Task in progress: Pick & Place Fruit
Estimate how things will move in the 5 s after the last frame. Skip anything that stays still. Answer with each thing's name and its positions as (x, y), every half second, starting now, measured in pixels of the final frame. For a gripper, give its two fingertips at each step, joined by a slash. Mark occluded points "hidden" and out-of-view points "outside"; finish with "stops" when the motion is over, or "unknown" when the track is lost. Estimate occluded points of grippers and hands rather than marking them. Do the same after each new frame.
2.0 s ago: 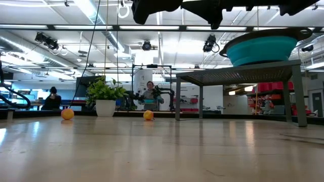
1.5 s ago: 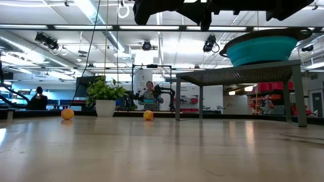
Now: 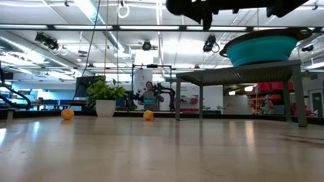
robot's left gripper: outside outside/(178, 8) (186, 20)/(193, 11) (178, 38)/(183, 31) (160, 34)/(161, 26) (133, 59)/(137, 53) (95, 78)/(108, 73) (66, 101)/(82, 101) (63, 109)/(79, 112) (65, 114)/(79, 118) (67, 116)/(78, 119)
robot's right gripper: outside/(172, 6) (198, 5)/(204, 13) (234, 12)/(238, 20) (239, 21)/(245, 26) outside/(225, 6) (218, 2)/(214, 20) outside/(209, 5) outside stops

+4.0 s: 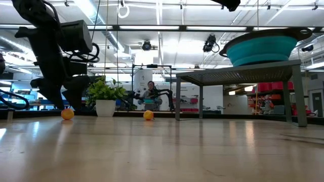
orange toy pear: (67, 114) (67, 114) (67, 114) (75, 114) (82, 114) (89, 115) (95, 115) stops
robot's left gripper: (63, 109)/(79, 112) (65, 114)/(79, 118) (67, 116)/(78, 119) (70, 115)/(76, 117) (73, 115)/(77, 117) (78, 118)/(83, 118) (82, 117)/(88, 117) (86, 115)/(94, 115) (92, 110)/(101, 111) (89, 115)/(100, 117) (89, 117)/(99, 119)

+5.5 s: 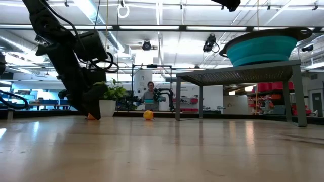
orange toy pear: (93, 115) (95, 113) (113, 85) (141, 39) (164, 1) (165, 0) hidden hidden hidden hidden hidden
robot's left gripper: (91, 117)/(99, 119) (92, 118)/(98, 119) (113, 106)/(118, 105) (163, 40)/(164, 29) outside outside outside outside outside outside (188, 1)/outside

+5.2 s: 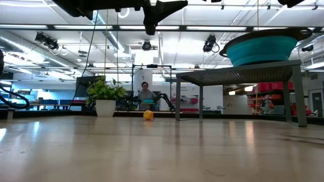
orange toy pear: hidden (194, 4) (204, 6) (231, 17) (239, 29) hidden hidden hidden hidden hidden hidden
robot's left gripper: (188, 3)/outside (178, 14)/outside (176, 17)/outside (174, 23)/outside (172, 26)/(178, 2) (169, 34)/(175, 16) (164, 50)/(169, 41) (150, 80)/(159, 77) (146, 95)/(158, 93) (143, 108)/(156, 107) (139, 112)/(153, 111)
robot's right gripper: outside (188, 2)/outside (197, 5)/(201, 5) (228, 14)/(230, 16) (232, 27)/(236, 28) outside/(222, 9) (220, 0)/(217, 13) outside/(217, 7) outside stops

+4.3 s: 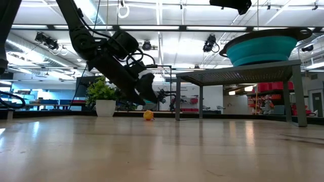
orange toy pear: (148, 115) (147, 115) (146, 115) (147, 115) (147, 115) (147, 115) (151, 95) (167, 34) (172, 10) hidden (170, 0)
robot's left gripper: (145, 104)/(158, 103) (140, 112)/(154, 111) (140, 113)/(153, 111) (142, 113)/(154, 114) (144, 118)/(155, 121) (147, 120)/(154, 121) (148, 99)/(152, 99) (167, 38)/(168, 32) (171, 18)/(171, 8) (174, 5)/outside outside

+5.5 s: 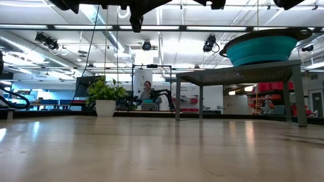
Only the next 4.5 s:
orange toy pear: hidden hidden hidden hidden hidden (174, 112) (136, 115) (124, 116) (132, 116) (143, 116)
robot's left gripper: outside outside outside outside (173, 1)/outside outside (150, 42)/(152, 26) (118, 94)/(128, 91) (132, 113)/(140, 110) (137, 122)/(147, 122)
robot's right gripper: outside outside outside outside outside outside outside outside/(178, 2) stops

